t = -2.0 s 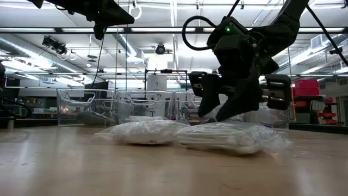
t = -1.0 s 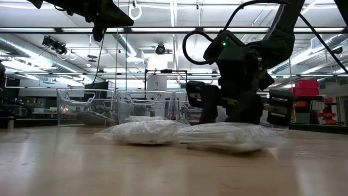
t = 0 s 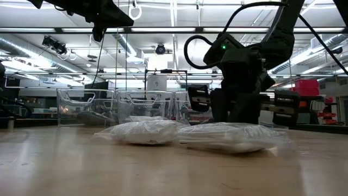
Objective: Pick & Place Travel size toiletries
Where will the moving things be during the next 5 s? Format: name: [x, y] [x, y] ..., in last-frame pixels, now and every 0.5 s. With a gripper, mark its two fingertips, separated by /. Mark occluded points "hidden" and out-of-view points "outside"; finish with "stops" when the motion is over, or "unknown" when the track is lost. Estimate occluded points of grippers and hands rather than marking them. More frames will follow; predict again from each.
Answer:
clear vanity pack with cotton swabs: [232, 138] [232, 137] [235, 132] [232, 137] [232, 137] [231, 136] [230, 130] [229, 124] [228, 119] [227, 117] [218, 129]
robot's right gripper: [220, 135]/[214, 134] [218, 136]/[218, 136] [210, 108]/[210, 108] [204, 75]/[204, 75] [207, 79]/[206, 79] [217, 92]/[203, 99] [222, 120]/[201, 129] [220, 135]/[203, 140] [215, 138]/[206, 140] [212, 137]/[207, 138] [206, 124]/[205, 124]

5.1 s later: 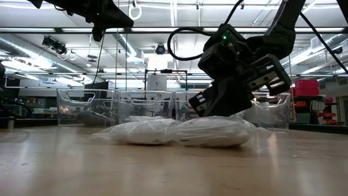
clear vanity pack with cotton swabs: [215, 132] [206, 118] [197, 90] [195, 60] [193, 33] [188, 16] [183, 22] stops
robot's left gripper: [133, 25]/[133, 24] [133, 25]/[134, 23] [133, 24]/[134, 23] [134, 24]/[134, 23] [134, 23]/[134, 22] [136, 14]/[137, 12] [141, 13]/[141, 10] [155, 27]/[158, 11] [165, 27]/[169, 3] [180, 32]/[186, 9] [182, 29]/[188, 11]
robot's right gripper: [205, 123]/[205, 123] [201, 103]/[201, 103] [196, 62]/[196, 62] [196, 46]/[196, 46] [197, 16]/[197, 16] [192, 4]/[192, 4] [188, 9]/[188, 9] stops

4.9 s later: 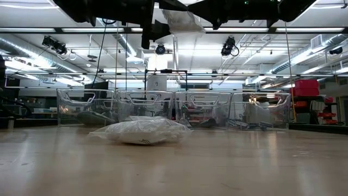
clear vanity pack with cotton swabs: [183, 22] [184, 22] [184, 22] [183, 21] [182, 20] [175, 24] [169, 40] [163, 52] [157, 63] [149, 74] [144, 78]
robot's left gripper: [182, 29]/[188, 9] [183, 26]/[187, 15] [184, 23]/[186, 18] [184, 23]/[186, 18] [182, 21]/[184, 16] [177, 23]/[179, 19] [170, 41]/[173, 38] [163, 58]/[165, 56] [159, 63]/[162, 62] [150, 73]/[152, 72] [144, 83]/[146, 82]
robot's right gripper: [188, 9]/[188, 9] [188, 9]/[188, 9] [188, 9]/[187, 9] [188, 6]/[188, 9] outside outside [199, 4]/[199, 11] [199, 7]/[200, 13] [200, 14]/[202, 19] [200, 15]/[202, 20] [201, 21]/[203, 25]

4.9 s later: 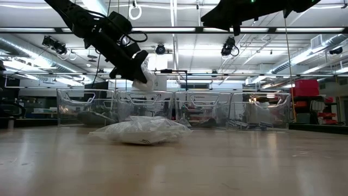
clear vanity pack with cotton swabs: [144, 78] [144, 79] [138, 107] [139, 114] stops
robot's left gripper: [144, 83]/[147, 82] [144, 83]/[147, 82] [142, 84]/[150, 80] [145, 84]/[152, 79] [155, 74]/[160, 68] [152, 44]/[155, 39] [145, 45]/[147, 41] [144, 46]/[146, 41] [145, 37]/[146, 31] [145, 34]/[145, 27] [140, 30]/[138, 25]

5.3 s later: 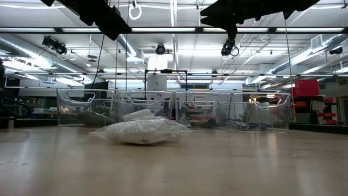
robot's left gripper: [131, 31]/[126, 26] [116, 38]/[108, 33] [101, 73]/[90, 72] [95, 95]/[81, 97] [100, 110]/[87, 114] [104, 109]/[92, 114] [100, 117]/[89, 122] [98, 119]/[86, 125] [104, 115]/[86, 122] [115, 118]/[87, 129] [120, 122]/[93, 132]
robot's right gripper: [201, 15]/[201, 22] [201, 6]/[201, 14] [201, 5]/[201, 13] [201, 5]/[201, 13] stops

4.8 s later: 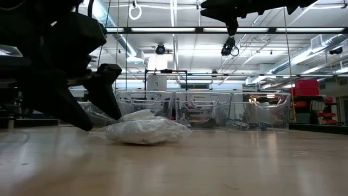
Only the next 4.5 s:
clear vanity pack with cotton pads: [142, 132] [142, 132] [144, 132] [146, 132] [148, 131] [151, 129] [156, 124] [123, 102] [123, 87] [146, 68]
robot's left gripper: [119, 118]/[92, 128] [122, 127]/[94, 138] [117, 129]/[99, 137] [113, 131]/[104, 135] [110, 133]/[108, 134] [117, 125]/[116, 126] [123, 116]/[122, 117] [124, 73]/[123, 73] [127, 56]/[127, 56] [147, 41]/[147, 41]

